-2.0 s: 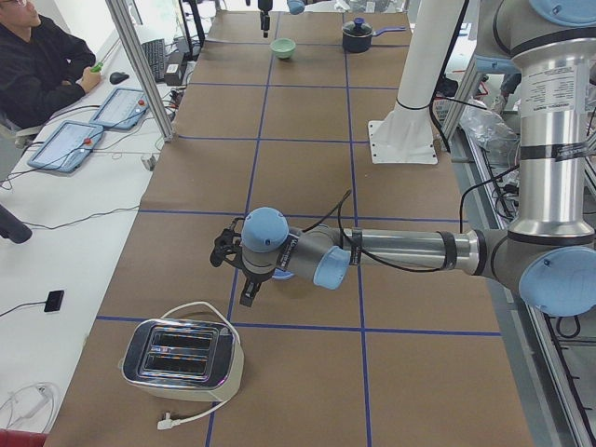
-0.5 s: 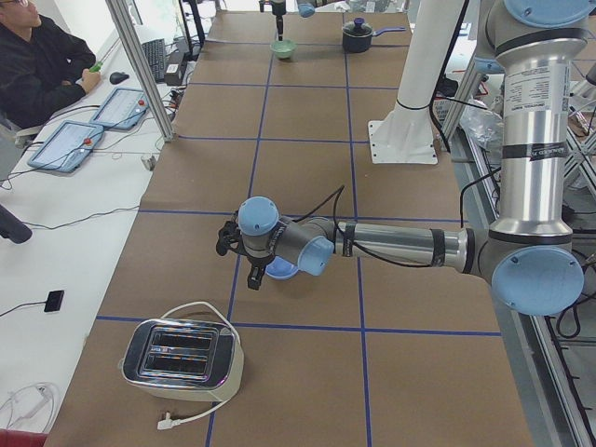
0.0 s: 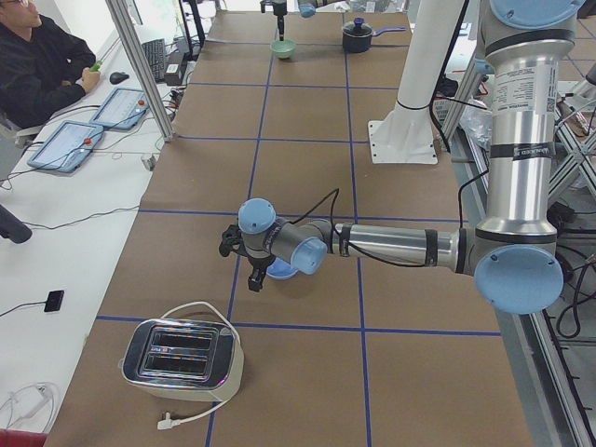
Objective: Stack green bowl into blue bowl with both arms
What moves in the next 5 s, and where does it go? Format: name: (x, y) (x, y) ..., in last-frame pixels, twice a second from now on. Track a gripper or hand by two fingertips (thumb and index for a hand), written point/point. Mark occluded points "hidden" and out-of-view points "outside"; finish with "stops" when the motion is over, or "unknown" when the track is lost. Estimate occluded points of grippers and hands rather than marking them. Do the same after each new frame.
blue bowl: (281, 265) hidden hidden hidden hidden (281, 265) (281, 265) (281, 264) (281, 257) (280, 250) (276, 217)
robot's left gripper: (259, 287)/(269, 260) (254, 292)/(264, 267) (257, 291)/(267, 266) (260, 291)/(270, 266) (261, 288)/(271, 264) (263, 286)/(271, 266) (265, 282)/(269, 269) (266, 279)/(269, 271) (267, 276)/(268, 274) (270, 272)/(270, 271) (266, 249)/(266, 248)
robot's right gripper: (282, 42)/(281, 35) (282, 42)/(281, 35) (282, 43)/(281, 35) (283, 43)/(283, 36) (285, 45)/(285, 37) (284, 45)/(283, 39) (283, 45)/(283, 41) (283, 45)/(283, 42) (283, 44)/(283, 43) (282, 45)/(282, 44) (275, 45)/(275, 45)

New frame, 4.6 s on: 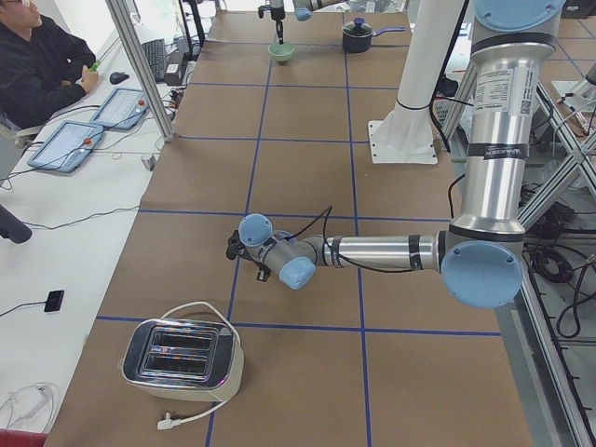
green bowl: (281, 52) (272, 54) (265, 60) (263, 65) (261, 68) (259, 71) (259, 72) (259, 72) (259, 72) (258, 72) (263, 80)
blue bowl: (280, 248) (274, 205) (280, 169) (288, 149) (291, 141) (295, 133) stops
person's right hand: outside outside outside outside outside outside outside outside (45, 64)/(40, 69) (38, 32)/(34, 27) (34, 14)/(30, 5)
robot's left gripper: (271, 269)/(271, 268) (263, 235)/(264, 234) (273, 187)/(274, 186) (285, 151)/(285, 151) (288, 137)/(288, 136) (288, 142)/(288, 141) (291, 144)/(292, 143) (292, 144)/(293, 143) (293, 143)/(293, 142) (291, 145)/(295, 135) (279, 154)/(286, 136)
robot's right gripper: (281, 45)/(281, 45) (272, 46)/(272, 45) (264, 54)/(264, 53) (261, 60)/(261, 60) (257, 64)/(257, 63) (257, 65)/(257, 65) (257, 65)/(257, 64) (257, 65)/(257, 64) (258, 65)/(258, 65) (258, 65)/(258, 65) (260, 71)/(260, 71)

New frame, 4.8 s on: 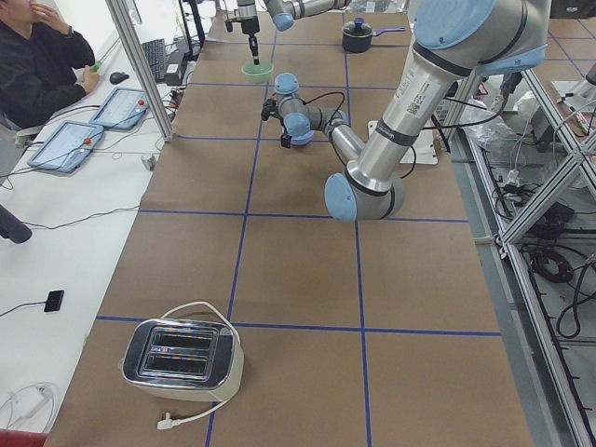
green bowl: (257, 73) (269, 89) (282, 105) (291, 118) (294, 121) (295, 123) (296, 124) stops
robot's left gripper: (288, 148)/(294, 132) (262, 169)/(271, 149) (236, 210)/(248, 188) (228, 225)/(240, 201) (227, 229)/(239, 204) (227, 230)/(239, 206) (227, 232)/(239, 207) (226, 231)/(239, 207) (226, 230)/(238, 206) (227, 232)/(239, 208) (224, 235)/(236, 211)
robot's right gripper: (257, 66)/(257, 66) (268, 81)/(268, 81) (286, 104)/(286, 103) (290, 110)/(290, 109) (292, 112)/(291, 112) (294, 115)/(294, 115) (296, 117)/(295, 116) (295, 116)/(294, 116) (295, 115)/(295, 113) (297, 113)/(295, 105) (283, 98)/(283, 89)

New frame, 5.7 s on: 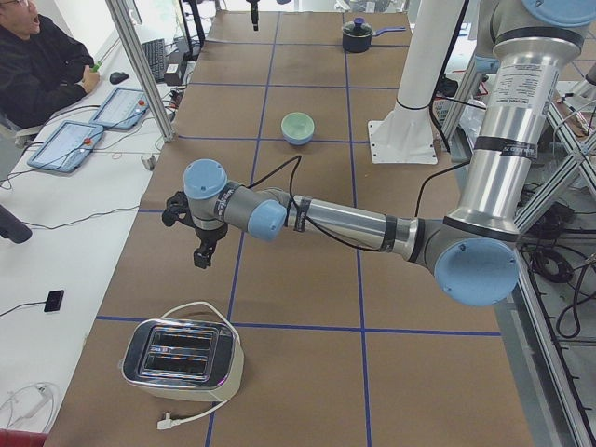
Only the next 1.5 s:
robot's left gripper: (207, 263)/(222, 236) (204, 286)/(216, 255) (213, 304)/(224, 272) (215, 316)/(226, 283)
robot's right gripper: (256, 33)/(257, 23) (259, 16)/(259, 7) (265, 18)/(265, 9) (264, 19)/(264, 11)

